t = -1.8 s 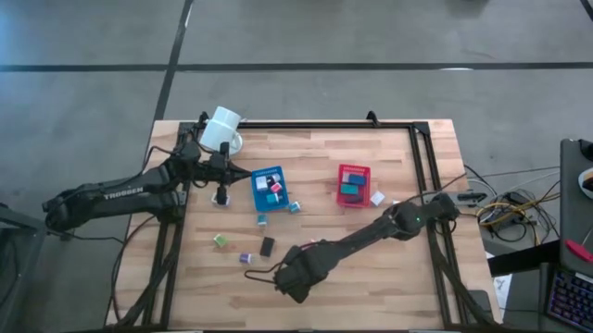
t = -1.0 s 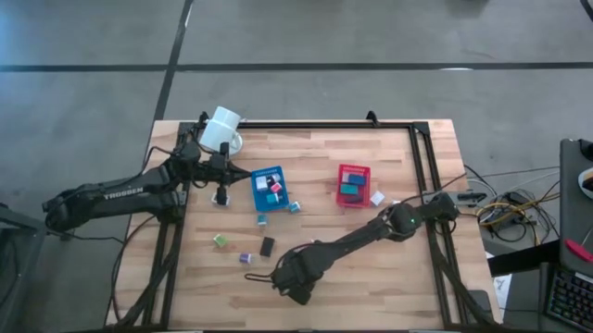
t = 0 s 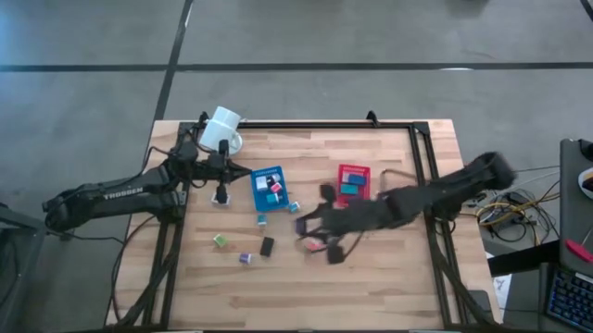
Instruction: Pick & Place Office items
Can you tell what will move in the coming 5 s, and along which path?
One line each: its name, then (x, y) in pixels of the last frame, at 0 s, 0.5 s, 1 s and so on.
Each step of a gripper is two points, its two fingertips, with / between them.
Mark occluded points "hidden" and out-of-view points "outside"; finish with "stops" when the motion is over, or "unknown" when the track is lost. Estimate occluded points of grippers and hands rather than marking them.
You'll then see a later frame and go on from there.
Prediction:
dark purple ink pad: (301, 227) (345, 182) (370, 169) (378, 174) (379, 175) (375, 171) (357, 168) hidden hidden hidden (349, 189)
robot's right gripper: (301, 231)/(300, 220) (339, 188)/(338, 179) (366, 175)/(367, 167) (374, 180)/(374, 172) (375, 181)/(376, 173) (371, 174)/(372, 167) (353, 168)/(357, 162) (348, 183)/(351, 176) (347, 188)/(351, 179) (342, 177)/(348, 165) (362, 186)/(363, 183)

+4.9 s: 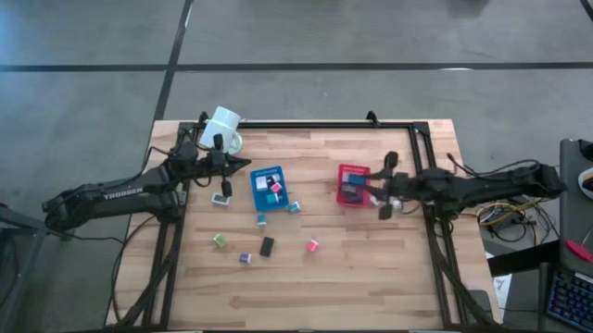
robot's left gripper: (251, 161)/(251, 162) (251, 161)/(251, 162) (251, 161)/(251, 161) (251, 161)/(251, 161) (251, 161)/(251, 161) (251, 158)/(251, 158) (254, 175)/(254, 176) (246, 191)/(246, 192) (219, 220)/(221, 230) (238, 240)/(235, 254) (246, 250)/(245, 267)
robot's right gripper: (357, 184)/(358, 178) (375, 187)/(375, 187) (377, 188)/(377, 188) (373, 183)/(373, 183) (381, 184)/(381, 184) (382, 183)/(382, 183) stops

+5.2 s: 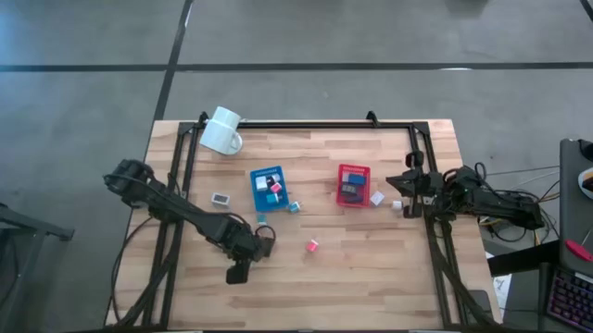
purple and white stamp: hidden hidden hidden (252, 197) (242, 182) (245, 175) hidden hidden (271, 194) stops
robot's left gripper: (247, 253)/(245, 270) (246, 255)/(245, 263) (261, 241)/(258, 249) (254, 195)/(254, 203) (242, 180)/(242, 187) (258, 178)/(260, 185) (272, 188)/(274, 195) (271, 178)/(275, 196) (262, 166)/(263, 174) (246, 170)/(246, 170) (237, 165)/(237, 165)

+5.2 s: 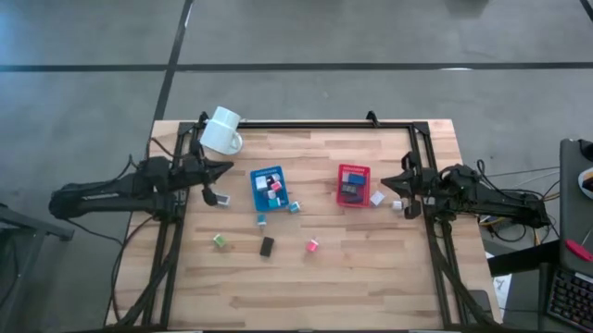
robot's left gripper: (234, 163)/(234, 163) (226, 161)/(226, 162) (230, 164)/(231, 164) (230, 161)/(231, 162) (232, 162)/(232, 162) (233, 162)/(233, 162) (233, 160)/(233, 161) (234, 161)/(234, 161) (241, 156)/(241, 156) (226, 165)/(226, 170) (222, 183)/(216, 197)

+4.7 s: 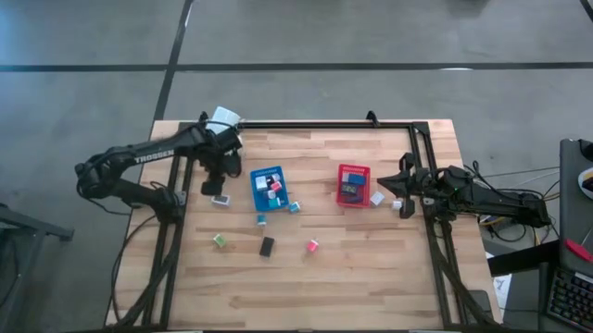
white and gray ink pad: (221, 199) (221, 199) (221, 199) (225, 198) (237, 194) (248, 189) (249, 182) (267, 178) (314, 181) (353, 184) (353, 189)
robot's left gripper: (224, 171)/(222, 179) (223, 187)/(216, 202) (224, 192)/(217, 206) (223, 195)/(219, 203) (232, 194)/(229, 201) (252, 188)/(250, 196) (248, 190)/(247, 198) (260, 160)/(261, 169) (327, 160)/(327, 169) (355, 181)/(355, 189) (355, 186)/(355, 193)

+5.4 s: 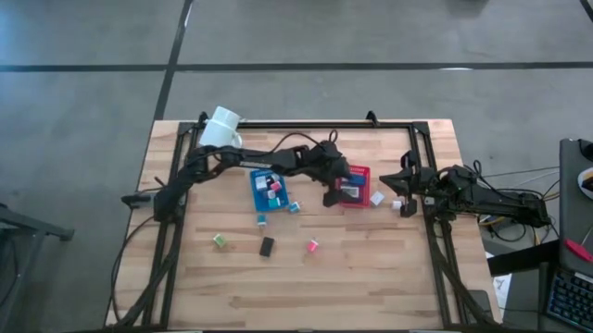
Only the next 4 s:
robot's left gripper: (353, 178)/(352, 197) (307, 160)/(307, 171) (244, 162)/(245, 162) (226, 156)/(226, 156) (223, 155)/(224, 155) stops

